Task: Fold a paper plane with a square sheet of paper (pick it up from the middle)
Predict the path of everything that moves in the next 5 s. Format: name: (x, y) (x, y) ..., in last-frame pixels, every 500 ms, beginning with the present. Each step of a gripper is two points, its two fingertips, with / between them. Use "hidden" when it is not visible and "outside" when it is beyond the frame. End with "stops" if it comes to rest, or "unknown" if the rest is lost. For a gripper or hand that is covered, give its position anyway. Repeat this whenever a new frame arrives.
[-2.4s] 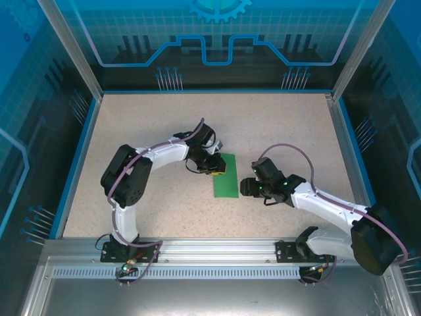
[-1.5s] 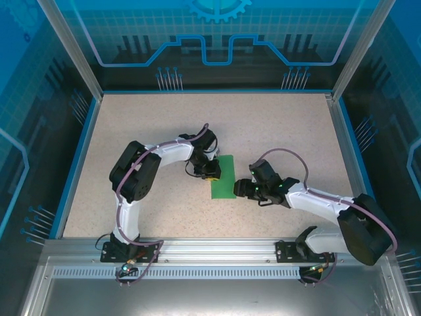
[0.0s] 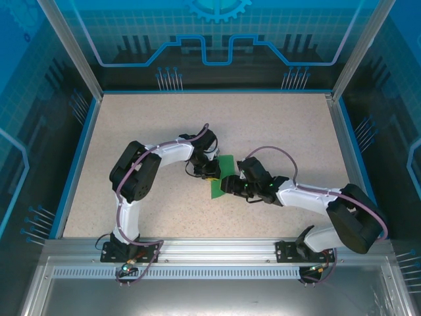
robot's left gripper: (215, 180)/(217, 179) (215, 180)/(218, 179) (215, 179)/(218, 179) (214, 176)/(218, 176) (213, 170)/(216, 169) stops
robot's right gripper: (222, 186)/(231, 188) (225, 187)/(227, 187) (222, 184)/(222, 184) (218, 182)/(218, 182) (218, 183)/(218, 183) (218, 182)/(218, 182) (216, 181)/(216, 181) (215, 178)/(215, 178) (216, 179)/(217, 180) stops

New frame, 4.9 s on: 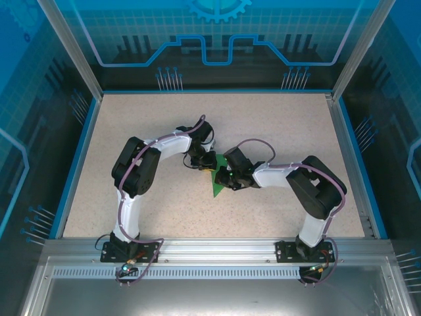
robot's left gripper: (211, 171)/(214, 170) (211, 171)/(214, 170) (211, 171)/(214, 170) (211, 169)/(214, 168) (211, 165)/(213, 165) (211, 172)/(212, 172) (212, 175)/(213, 175) (211, 178)/(212, 178) stops

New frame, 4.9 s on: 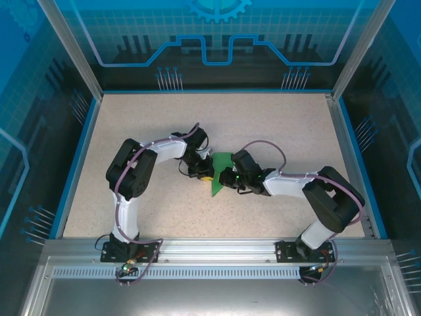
robot's right gripper: (221, 179)/(221, 179) (221, 181)/(221, 181) (225, 180)/(225, 180) (225, 176)/(225, 176) (229, 175)/(229, 175) (237, 172)/(237, 172) (229, 171)/(229, 171) (215, 187)/(215, 187) (215, 190)/(215, 190) (213, 191)/(213, 191) (211, 195)/(211, 195)

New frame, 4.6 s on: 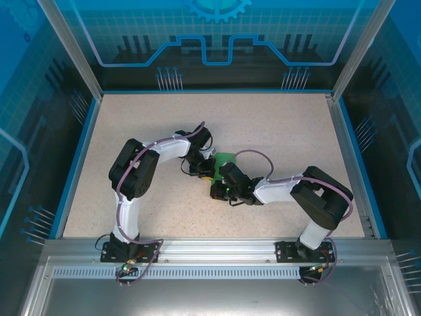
robot's right gripper: (212, 192)/(212, 192) (210, 194)/(210, 194) (208, 193)/(208, 193) (209, 195)/(209, 195) (210, 189)/(210, 189) (217, 185)/(217, 185) (218, 185)/(218, 185) (231, 180)/(231, 180) (225, 175)/(225, 175) (229, 178)/(229, 178) (236, 177)/(238, 178)

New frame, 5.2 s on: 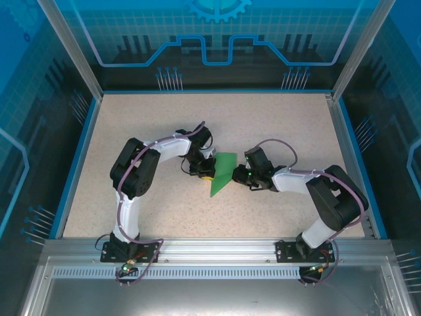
robot's right gripper: (234, 176)/(237, 177) (230, 174)/(233, 175) (226, 172)/(229, 173) (225, 177)/(227, 178) (219, 174)/(221, 174) (219, 175)/(221, 176) (218, 176)/(221, 177) (218, 175)/(220, 176) (217, 175)/(219, 176) (219, 178)/(222, 179) (223, 181)/(224, 181)

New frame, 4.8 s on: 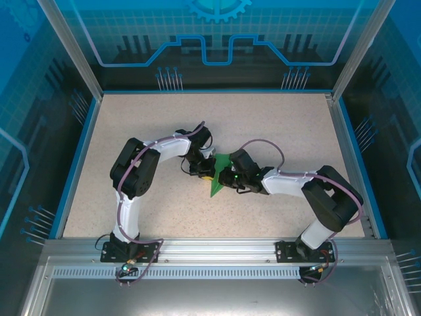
robot's right gripper: (220, 179)/(221, 179) (222, 179)/(223, 179) (217, 176)/(220, 177) (217, 175)/(219, 176) (216, 174)/(220, 175) (217, 174)/(219, 174) (216, 175)/(218, 176) (214, 175)/(216, 175) stops

